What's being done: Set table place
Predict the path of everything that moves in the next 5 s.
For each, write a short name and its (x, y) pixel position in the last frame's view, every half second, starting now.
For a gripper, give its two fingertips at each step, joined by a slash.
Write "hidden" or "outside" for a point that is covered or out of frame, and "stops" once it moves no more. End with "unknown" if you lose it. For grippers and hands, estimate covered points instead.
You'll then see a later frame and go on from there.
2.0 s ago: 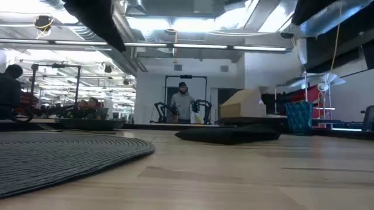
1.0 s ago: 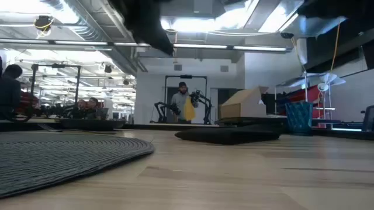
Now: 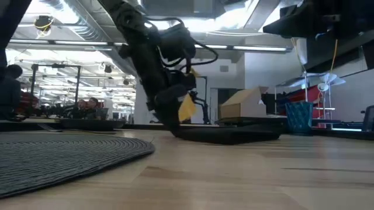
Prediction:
dark folded napkin: (228, 134) (242, 137) (245, 137) (246, 137) (246, 137) (247, 137) (247, 137) (247, 137) (245, 137) (221, 135) (192, 133)
left gripper: (177, 136)/(180, 134) (193, 138)/(197, 135) (205, 127)/(210, 124) (204, 123)/(209, 121) (201, 123)/(205, 121) (197, 122)/(201, 120) (198, 121)/(201, 120) (203, 121)/(206, 119) (214, 126)/(218, 124) (189, 130)/(194, 128) (167, 129)/(172, 128)
right gripper: (262, 29)/(264, 32) (263, 32)/(265, 35) (262, 68)/(264, 72) (265, 91)/(269, 94) (270, 109)/(274, 111) (274, 127)/(279, 128) (259, 129)/(266, 131) (242, 127)/(251, 130) (240, 127)/(247, 129) (249, 120)/(252, 122) (256, 116)/(259, 118)

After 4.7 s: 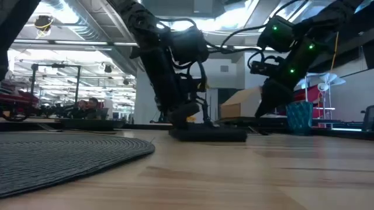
dark folded napkin: (208, 134) (181, 132) (178, 131) (176, 131) (169, 130) (161, 130) (152, 130) (152, 130) (150, 129) (148, 129) (144, 128)
left gripper: (181, 130)/(185, 128) (158, 129)/(163, 128) (168, 127)/(172, 126) (177, 125)/(181, 123) (170, 127)/(173, 125) (150, 131)/(154, 130) (146, 124)/(149, 123) (157, 120)/(160, 119) (149, 125)/(152, 124) (141, 128)/(145, 127) (139, 126)/(143, 125)
right gripper: (255, 116)/(258, 118) (257, 116)/(259, 118) (264, 88)/(267, 91) (272, 61)/(274, 63) (277, 54)/(279, 57) (280, 60)/(282, 64) stops

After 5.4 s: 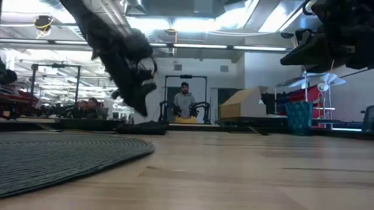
round gray woven placemat: (41, 159) (41, 159) (52, 160) (76, 164) (69, 163) stops
metal fork: (69, 130) (69, 130) (69, 130) (69, 130) (69, 130) (69, 130) (69, 130) (70, 130) (77, 126) (99, 118) (130, 108)
left gripper: (144, 117)/(147, 116) (112, 126)/(116, 125) (110, 133)/(114, 132) (143, 139)/(148, 138) (105, 114)/(109, 113) (85, 121)/(91, 119) (77, 129)/(85, 127) (76, 132)/(82, 131) (76, 127)/(81, 127) (95, 117)/(98, 117) (128, 109)/(131, 109)

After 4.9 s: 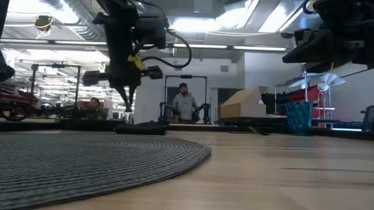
metal fork: (129, 109) (135, 107) (141, 116) (145, 121) (147, 122) stops
left gripper: (127, 109)/(130, 109) (132, 110)/(135, 109) (139, 117)/(142, 117) (144, 121)/(147, 121) (147, 121)/(150, 120) (146, 120)/(150, 120) (146, 120)/(150, 120) (145, 120)/(151, 119) (158, 107)/(165, 105) (143, 102)/(147, 99) (115, 100)/(120, 98)

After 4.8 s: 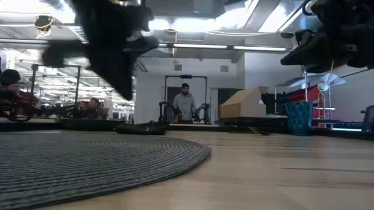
round gray woven placemat: (69, 163) (70, 163) (82, 164) (114, 163) (159, 160) (176, 160) (193, 159) (200, 159) stops
left gripper: (129, 101)/(132, 97) (99, 103)/(105, 101) (102, 131)/(108, 130) (131, 142)/(137, 141) (178, 141)/(182, 139) (198, 134)/(202, 131) (218, 126)/(221, 123) (225, 121)/(229, 118) stops
right gripper: (280, 61)/(282, 65) (280, 60)/(282, 64) (280, 61)/(282, 64) (277, 71)/(279, 74) (272, 87)/(275, 90) (275, 98)/(280, 100) (278, 108)/(284, 110) (280, 121)/(288, 122) (282, 131)/(289, 132) (282, 133)/(288, 134) (282, 133)/(286, 134)

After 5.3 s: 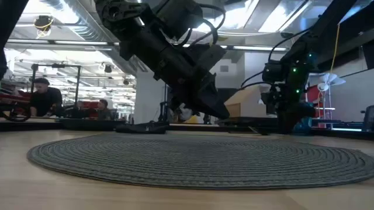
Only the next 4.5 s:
metal table knife: (261, 132) (261, 132) (261, 132) (265, 130) (279, 132) (284, 133) (284, 133) (286, 131) (289, 124) (281, 115)
thin dark chopstick: (286, 134) (286, 134) (286, 134) (293, 123) (319, 134) (330, 138) (330, 138) (330, 136) (331, 125) (320, 118)
left gripper: (226, 119)/(229, 116) (224, 121)/(228, 118) (221, 122)/(225, 119) (214, 124)/(218, 122) (211, 125)/(215, 122) (209, 126)/(213, 123) (208, 127)/(212, 124) (206, 127)/(210, 124) (203, 128)/(208, 125) (201, 128)/(206, 125)
right gripper: (282, 133)/(286, 134) (280, 134)/(284, 135) (281, 135)/(285, 135) (287, 120)/(290, 120) (307, 121)/(312, 121) (306, 126)/(311, 127) (298, 133)/(304, 134) (296, 135)/(300, 135) (299, 127)/(303, 127) (291, 119)/(294, 120)

